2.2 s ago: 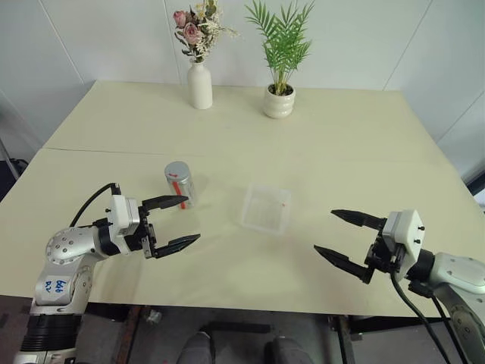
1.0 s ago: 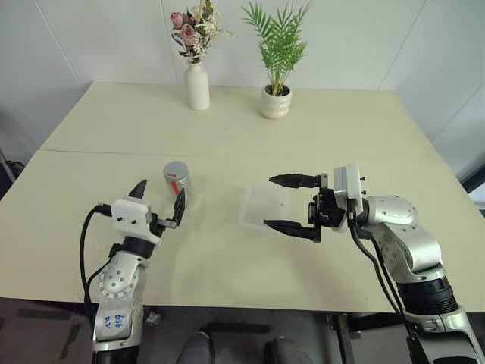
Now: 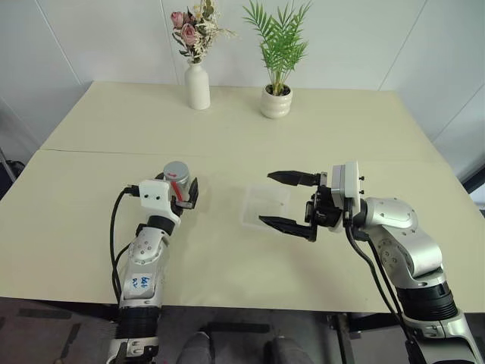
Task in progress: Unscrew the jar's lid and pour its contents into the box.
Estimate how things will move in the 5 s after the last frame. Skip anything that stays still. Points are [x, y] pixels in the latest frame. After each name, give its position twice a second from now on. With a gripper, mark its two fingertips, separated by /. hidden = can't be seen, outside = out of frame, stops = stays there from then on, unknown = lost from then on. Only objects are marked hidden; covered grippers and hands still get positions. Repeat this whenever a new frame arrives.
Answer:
silver jar with red stripe: [179, 188] [181, 187] [185, 185] [192, 185] [214, 191] [218, 191] [221, 195] [229, 207] [234, 222] [228, 225] [223, 217]
gray lid with red mark: [176, 171] [178, 170] [181, 169] [189, 169] [211, 174] [215, 175] [218, 178] [227, 189] [235, 204] [229, 206] [223, 198]
left gripper: [164, 171]/[196, 177] [170, 169]/[198, 176] [175, 167]/[200, 176] [185, 167]/[206, 178] [207, 170]/[227, 186] [211, 171]/[231, 188] [214, 173]/[233, 193] [225, 182]/[241, 210] [235, 195]/[246, 230] [230, 198]/[241, 231] [224, 191]/[236, 221]
right gripper: [267, 175]/[258, 217] [258, 171]/[247, 211] [247, 166]/[234, 203] [234, 161]/[218, 196] [218, 159]/[198, 189] [216, 159]/[197, 184] [215, 163]/[203, 185] [217, 173]/[216, 201] [220, 188]/[229, 219] [223, 181]/[235, 219] [223, 167]/[226, 209]

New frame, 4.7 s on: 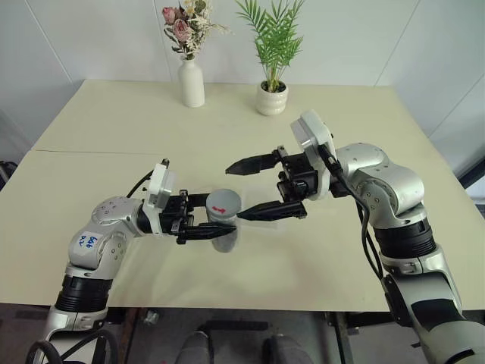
silver jar with red stripe: [224, 223] [223, 213] [228, 211] [229, 212] [222, 209] [221, 215] stops
gray lid with red mark: [224, 203] [222, 195] [227, 193] [228, 193] [221, 191] [219, 198] stops
left gripper: [225, 196]/[236, 227] [223, 188]/[236, 216] [226, 186]/[241, 214] [226, 186]/[241, 214] [220, 185]/[235, 211] [218, 190]/[234, 219] [215, 192]/[231, 221] [219, 193]/[235, 221] stops
right gripper: [225, 172]/[236, 215] [221, 164]/[218, 205] [213, 165]/[206, 204] [212, 167]/[204, 204] [226, 168]/[219, 203] [258, 164]/[249, 194] [233, 168]/[228, 205] [209, 175]/[202, 214] [210, 173]/[202, 211] [215, 173]/[207, 211] [221, 175]/[215, 211]

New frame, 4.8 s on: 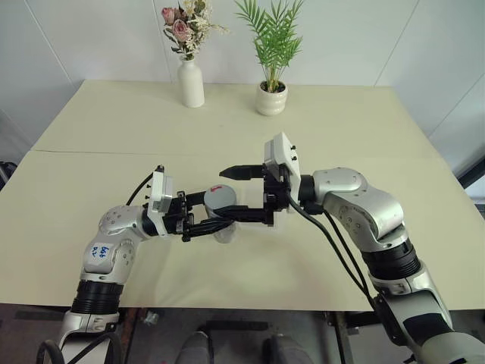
right gripper: [219, 174]/[213, 211] [223, 175]/[218, 212] [227, 176]/[223, 212] [235, 176]/[231, 212] [235, 178]/[232, 215] [222, 178]/[218, 215] [216, 178]/[211, 214] [225, 178]/[219, 213] [229, 180]/[225, 215] [226, 180]/[223, 215] [217, 180]/[214, 216]

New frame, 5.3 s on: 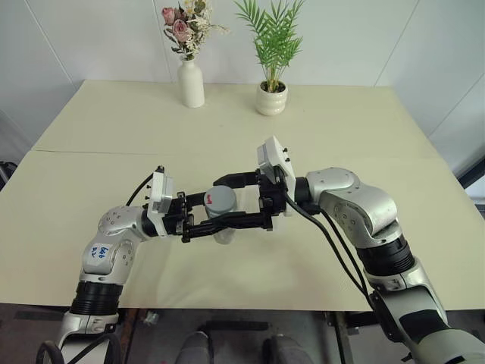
silver jar with red stripe: [222, 217] [222, 217] [218, 217] [217, 221] [221, 224] [228, 234] [230, 234] [231, 224] [231, 219] stops
gray lid with red mark: [220, 199] [220, 199] [217, 196] [219, 200] [224, 205] [230, 216] [232, 216] [233, 206] [233, 198] stops
left gripper: [220, 193]/[235, 221] [220, 193]/[235, 221] [217, 192]/[231, 220] [217, 197]/[230, 226] [222, 202]/[234, 231] [229, 212]/[240, 242] [231, 213]/[242, 241] [232, 202]/[245, 231] [230, 196]/[244, 224] stops
right gripper: [213, 184]/[210, 219] [214, 186]/[210, 214] [210, 184]/[207, 212] [212, 187]/[210, 216] [214, 191]/[215, 221] [217, 201]/[224, 236] [211, 196]/[220, 238] [217, 185]/[218, 224] [217, 175]/[214, 212] [221, 176]/[219, 212] [221, 179]/[219, 212]

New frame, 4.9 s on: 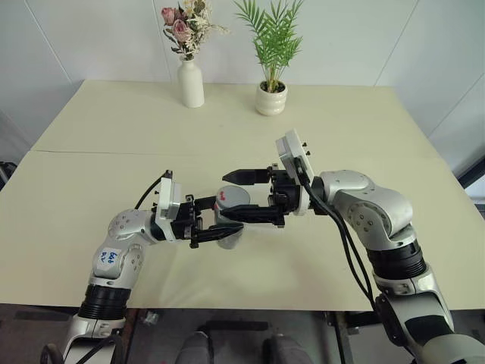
silver jar with red stripe: [231, 220] [230, 221] [229, 222] [227, 222] [225, 217] [223, 210] [221, 203] [210, 187] [221, 176] [232, 146] [244, 147]
gray lid with red mark: [233, 199] [232, 202] [243, 179] [253, 156] [296, 167] [328, 192] [361, 218] [360, 218] stops
left gripper: [230, 198]/[244, 225] [230, 199]/[243, 227] [229, 200]/[242, 228] [228, 202]/[241, 229] [225, 197]/[238, 223] [221, 190]/[237, 215] [218, 183]/[235, 207] [207, 169]/[226, 190] [217, 157]/[236, 178] [239, 132]/[245, 158] [255, 142]/[245, 158]
right gripper: [222, 178]/[220, 212] [219, 180]/[216, 213] [229, 160]/[226, 190] [240, 141]/[236, 167] [289, 154]/[277, 172] [327, 180]/[309, 193] [366, 206]/[340, 213] [330, 176]/[314, 201] [313, 177]/[301, 205] [325, 186]/[310, 212] [336, 181]/[317, 205]

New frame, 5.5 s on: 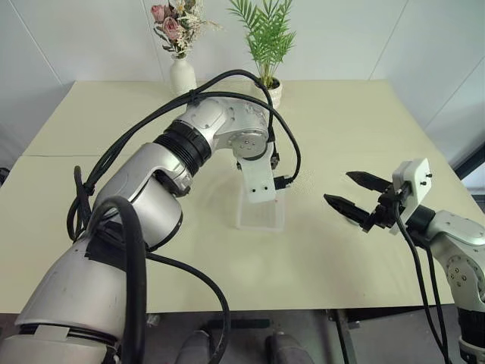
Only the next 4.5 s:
silver jar with red stripe: [257, 157] [253, 153] [248, 149] [239, 140] [194, 157] [175, 149] [223, 133] [252, 149] [253, 131] [237, 130]
left gripper: [269, 161]/[242, 164] [266, 152]/[247, 163] [261, 142]/[252, 161] [249, 127]/[252, 154] [188, 142]/[211, 154] [168, 133]/[189, 146] [226, 120]/[226, 143] [263, 145]/[242, 155] [263, 127]/[252, 145] [242, 118]/[251, 140]
right gripper: [346, 173]/[324, 195] [342, 173]/[320, 194] [337, 173]/[316, 194] [333, 176]/[313, 195] [339, 187]/[318, 206] [327, 180]/[308, 200] [320, 173]/[301, 191] [318, 170]/[299, 187] [322, 169]/[302, 185] [314, 168]/[297, 190]

